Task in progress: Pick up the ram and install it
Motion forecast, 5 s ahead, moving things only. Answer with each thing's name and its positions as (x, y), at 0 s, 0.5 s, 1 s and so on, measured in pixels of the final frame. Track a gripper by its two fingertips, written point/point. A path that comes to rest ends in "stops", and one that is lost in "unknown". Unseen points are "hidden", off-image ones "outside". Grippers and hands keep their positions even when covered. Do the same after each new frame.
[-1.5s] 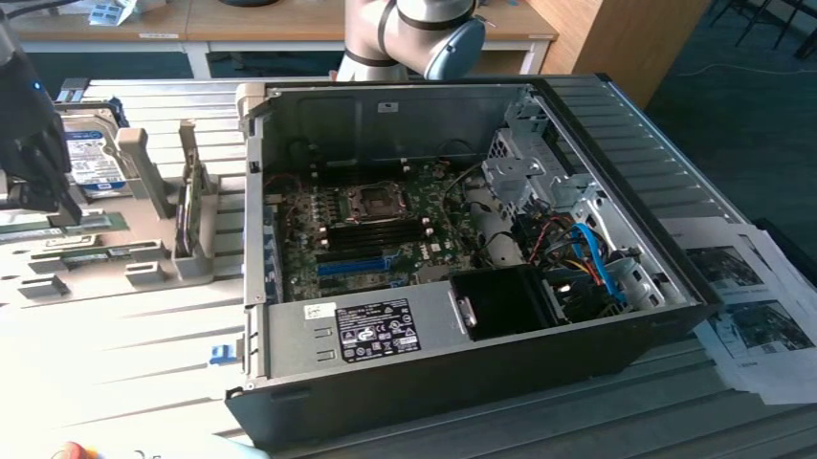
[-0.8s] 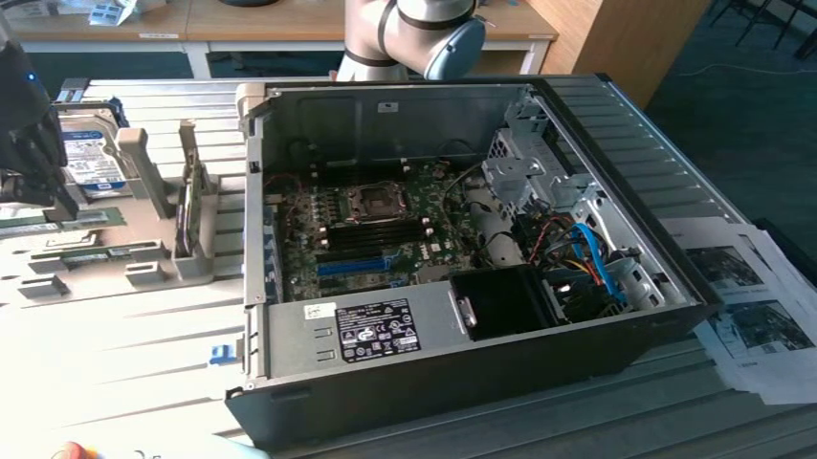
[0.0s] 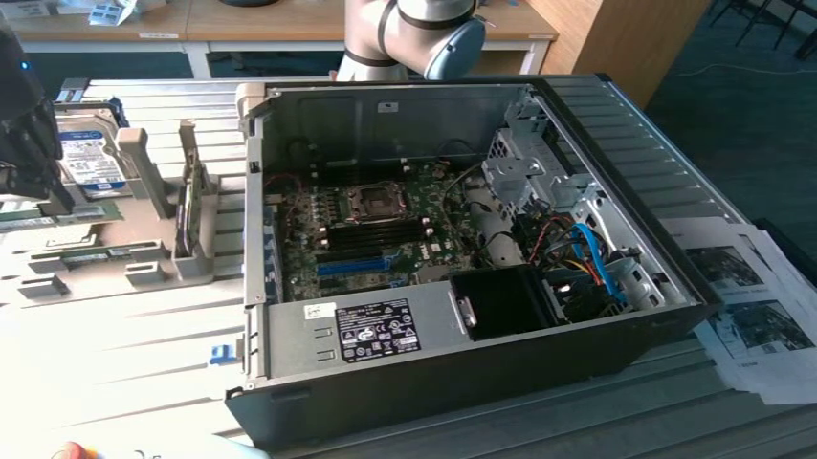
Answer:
green RAM stick: (42, 217) (39, 213) (36, 210) (34, 206) (30, 202) (26, 198) (23, 195) (18, 190) (15, 185) (10, 181) (6, 176)
black robot gripper: (56, 213)/(59, 208) (53, 209)/(56, 204) (51, 206)/(53, 201) (48, 202)/(50, 197) (45, 198)/(47, 193) (41, 194)/(44, 189) (38, 190)/(40, 184) (34, 184)/(37, 179) (30, 179)/(33, 174) (26, 174)/(29, 169) (23, 170)/(25, 165)

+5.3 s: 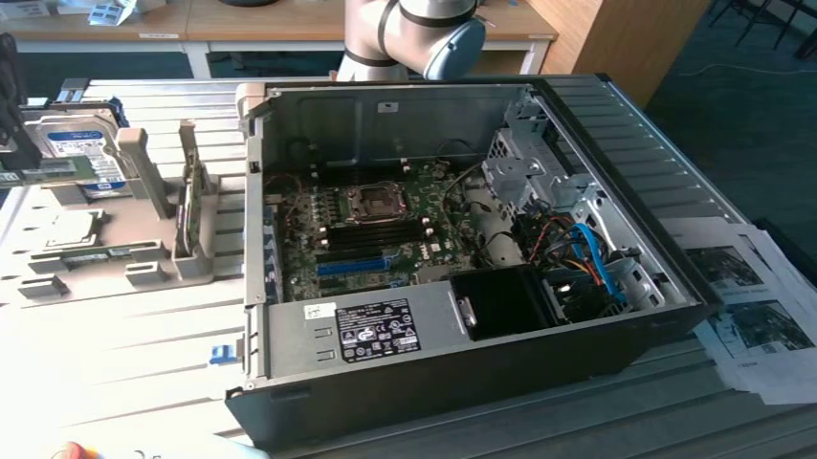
green RAM stick: (4, 173) (1, 169) (0, 166) (0, 162) (0, 162) (0, 162) (0, 162) (1, 162) (9, 161) (19, 160) (32, 159)
black robot gripper: (20, 167)/(23, 162) (17, 162)/(20, 157) (15, 158)/(17, 153) (13, 154)/(15, 149) (13, 154)/(15, 149) (13, 154)/(16, 149) (15, 154)/(18, 149) (19, 154)/(21, 149) (28, 153)/(31, 148) (40, 153)/(42, 148) (53, 153)/(55, 148)

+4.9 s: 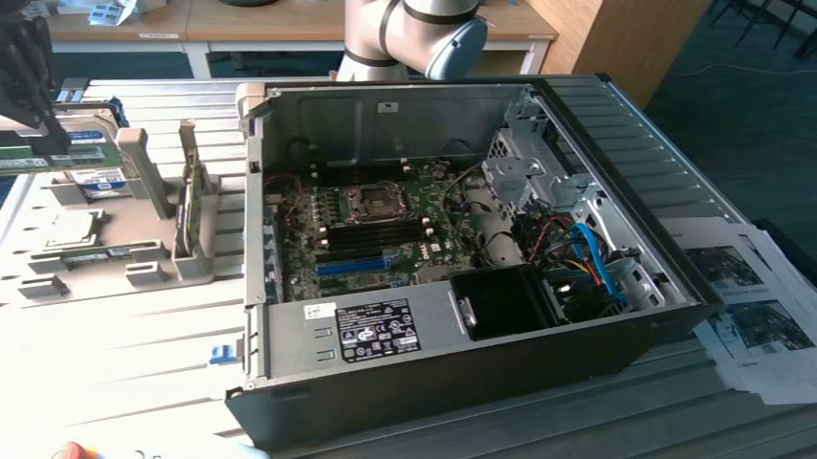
green RAM stick: (29, 159) (44, 158) (59, 158) (75, 157) (91, 156) (107, 155) (123, 154) (138, 153) (153, 152) (167, 151) (180, 150)
black robot gripper: (50, 153)/(52, 148) (64, 152)/(67, 147) (80, 151)/(83, 146) (97, 150)/(100, 145) (112, 150)/(115, 145) (128, 149)/(130, 144) (144, 149)/(146, 143) (159, 147)/(160, 142) (174, 147)/(175, 142) (187, 146)/(188, 141) (200, 145)/(202, 140)

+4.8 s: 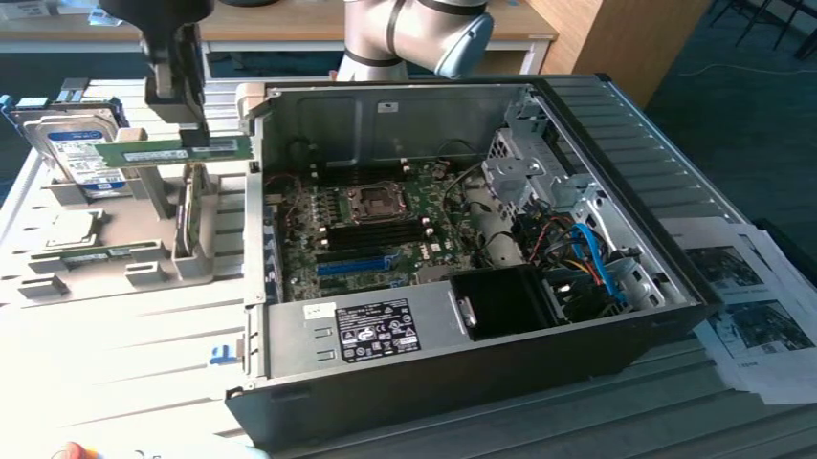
green RAM stick: (175, 150) (188, 150) (201, 149) (214, 149) (227, 148) (240, 147) (253, 146) (266, 145) (278, 145) (290, 144) (303, 144)
black robot gripper: (195, 145)/(197, 140) (208, 145)/(209, 140) (221, 144)/(222, 139) (234, 144)/(235, 139) (246, 143)/(248, 138) (259, 142)/(260, 137) (273, 141)/(273, 136) (286, 140)/(286, 135) (299, 140)/(299, 135) (313, 139)/(313, 134) (325, 138)/(325, 133)

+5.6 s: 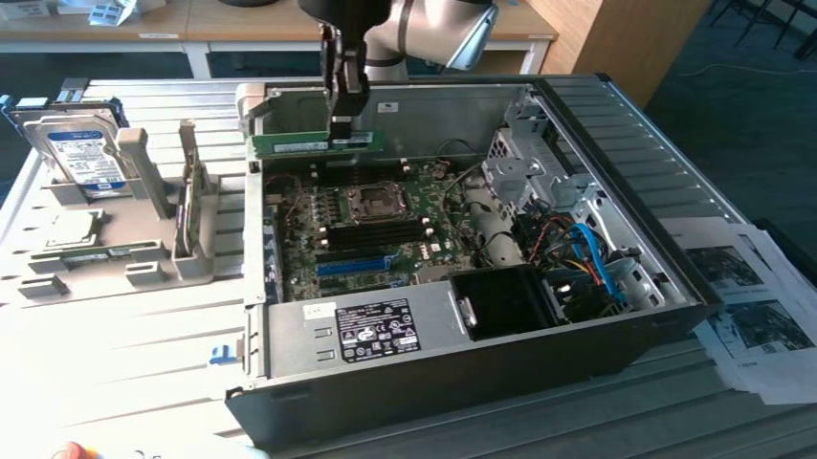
green RAM stick: (318, 143) (331, 143) (342, 142) (352, 142) (358, 141) (363, 141) (369, 141) (374, 140) stops
black robot gripper: (340, 138)/(340, 133) (352, 136)/(352, 131) (364, 136)/(364, 131) (375, 135)/(375, 130) (381, 135)/(381, 130) (386, 135)/(386, 129) (392, 134)/(392, 129) (397, 134)/(397, 129) stops

